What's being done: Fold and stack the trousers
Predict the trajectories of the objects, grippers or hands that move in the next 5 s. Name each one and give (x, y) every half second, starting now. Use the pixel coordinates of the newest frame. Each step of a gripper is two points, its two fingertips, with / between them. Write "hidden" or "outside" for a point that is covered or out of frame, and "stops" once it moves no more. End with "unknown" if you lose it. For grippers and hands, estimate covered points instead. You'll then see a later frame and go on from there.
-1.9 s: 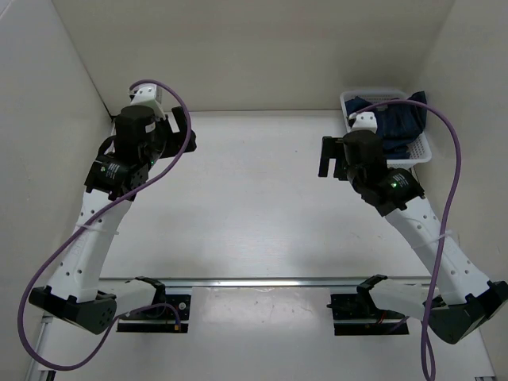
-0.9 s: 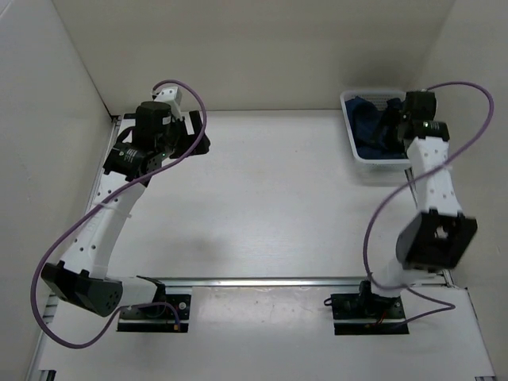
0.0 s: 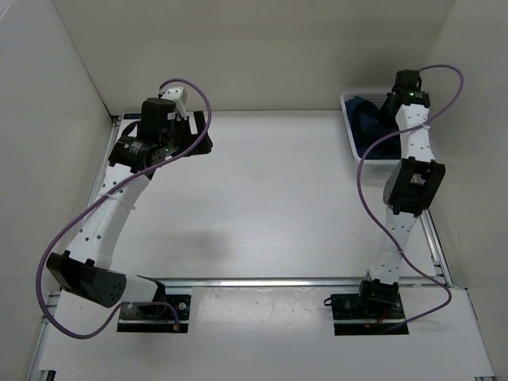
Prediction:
dark blue jeans: (386, 126) (373, 100) (293, 195) (290, 198) (290, 198) (290, 198) (288, 193) (287, 192) (258, 165) (197, 106) (234, 190)
robot's left gripper: (184, 146)/(211, 143) (180, 142)/(208, 137) (155, 157)/(182, 146) (223, 227)/(248, 228) (214, 225)/(238, 222) (219, 200)/(237, 194) (210, 178)/(218, 174) (215, 190)/(235, 186) (215, 170)/(215, 170) (106, 70)/(106, 70) (186, 161)/(210, 153)
robot's right gripper: (381, 126)/(381, 126) (347, 40)/(347, 40) (276, 145)/(301, 142) (344, 174)/(368, 186) (338, 192)/(360, 204) (343, 193)/(343, 193) (320, 163)/(320, 163) (322, 173)/(322, 173) (323, 166)/(323, 166) (279, 81)/(279, 81) (323, 139)/(347, 147)

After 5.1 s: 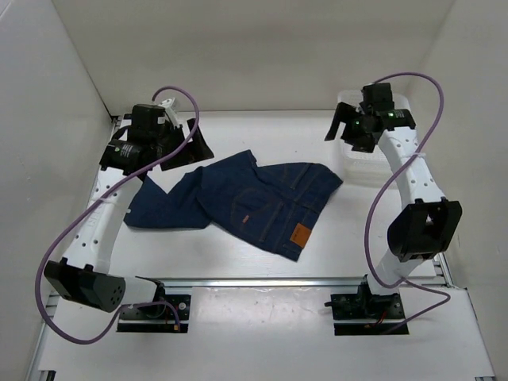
dark blue jeans: (240, 202) (240, 202) (240, 202) (240, 202) (240, 202) (240, 202) (240, 182) (247, 181) (249, 198) stops
robot's left gripper: (187, 161)/(211, 154) (201, 156)/(201, 156) (200, 157)/(200, 157) (199, 158)/(202, 157) (158, 195)/(176, 183) (157, 224)/(173, 207) (162, 193)/(162, 193) (134, 159)/(151, 143) (144, 187)/(147, 185) (133, 217)/(148, 198) (140, 203)/(140, 203)
robot's right gripper: (326, 139)/(350, 147) (339, 150)/(339, 150) (336, 150)/(336, 150) (347, 151)/(347, 151) (291, 177)/(315, 179) (271, 256)/(293, 250) (298, 224)/(298, 224) (339, 190)/(358, 195) (335, 213)/(338, 215) (326, 231)/(341, 250) (334, 224)/(335, 225)

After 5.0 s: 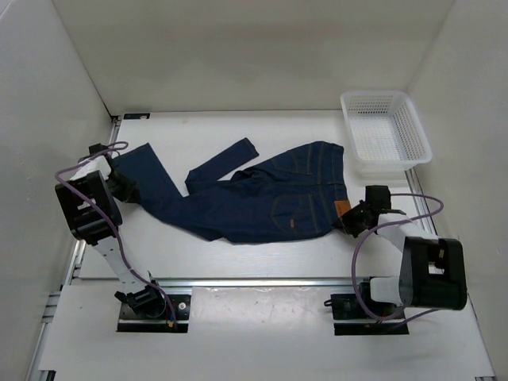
dark blue jeans: (249, 198) (254, 200) (260, 203) (262, 204) (262, 205) (262, 205) (261, 203) (259, 200) (262, 196) stops
robot's left gripper: (140, 202)/(140, 202) (105, 151)/(109, 146) (141, 171)/(141, 171) (142, 224)/(159, 210) (151, 227)/(164, 213) (135, 220)/(147, 206) (152, 238)/(161, 226) (144, 217)/(144, 217) (133, 163)/(148, 151) (127, 193)/(144, 182) (140, 211)/(146, 208)
robot's right gripper: (335, 224)/(335, 224) (355, 189)/(355, 189) (361, 220)/(361, 220) (360, 221)/(360, 221) (359, 219)/(359, 219) (360, 214)/(360, 214) (359, 215)/(359, 215) (359, 214)/(359, 214) (366, 212)/(366, 212) stops

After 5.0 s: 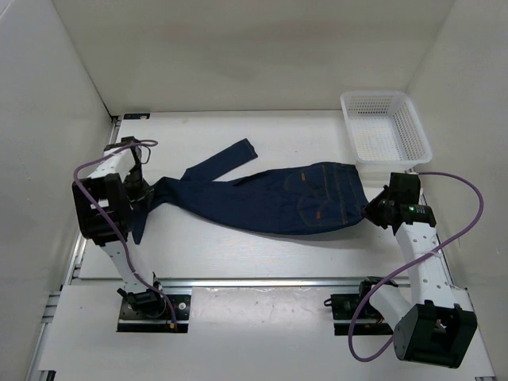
dark blue jeans: (264, 196) (264, 196) (264, 196) (264, 196) (264, 196) (264, 196) (264, 196) (264, 196) (263, 195) (257, 190) (256, 188)
robot's left gripper: (140, 211)/(146, 208) (114, 145)/(114, 145) (130, 208)/(153, 196) (139, 219)/(151, 213) (133, 212)/(133, 212) (137, 201)/(159, 192) (143, 204)/(157, 200) (143, 196)/(148, 195) (134, 193)/(134, 193) (120, 164)/(122, 163) (108, 191)/(129, 177)
robot's right gripper: (365, 213)/(365, 213) (365, 213)/(365, 213) (365, 213)/(365, 213) (363, 211)/(363, 211) (363, 211)/(363, 211) (363, 211)/(363, 211) (363, 210)/(363, 210) (363, 210)/(363, 210) (363, 210)/(363, 210) (370, 204)/(370, 204) (371, 205)/(371, 205)

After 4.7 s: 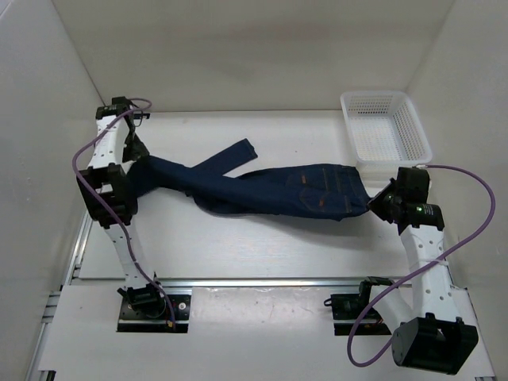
dark blue jeans: (254, 187) (258, 188) (263, 190) stops
robot's left gripper: (116, 176)/(138, 167) (112, 225)/(131, 207) (122, 222)/(139, 205) (179, 220)/(180, 219) (164, 220)/(183, 215) (175, 243)/(197, 232) (172, 247)/(187, 229) (164, 197)/(166, 195) (158, 202)/(174, 186) (159, 192)/(159, 192) (124, 168)/(124, 168)

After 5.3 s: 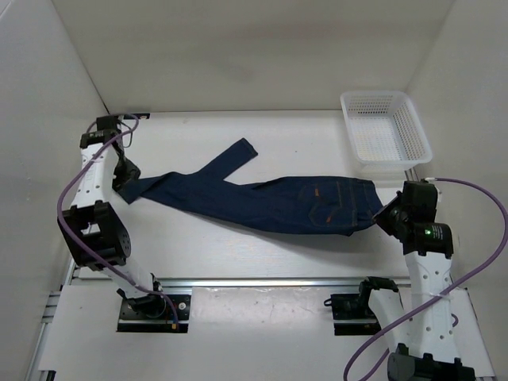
robot's left gripper: (125, 192)/(135, 184) (140, 193)/(157, 179) (144, 194)/(162, 183) (135, 194)/(152, 186) (134, 189)/(148, 182) (128, 210)/(139, 193) (122, 212)/(133, 194) (120, 201)/(128, 190) (123, 200)/(129, 193) (128, 202)/(135, 194) (121, 173)/(121, 173)

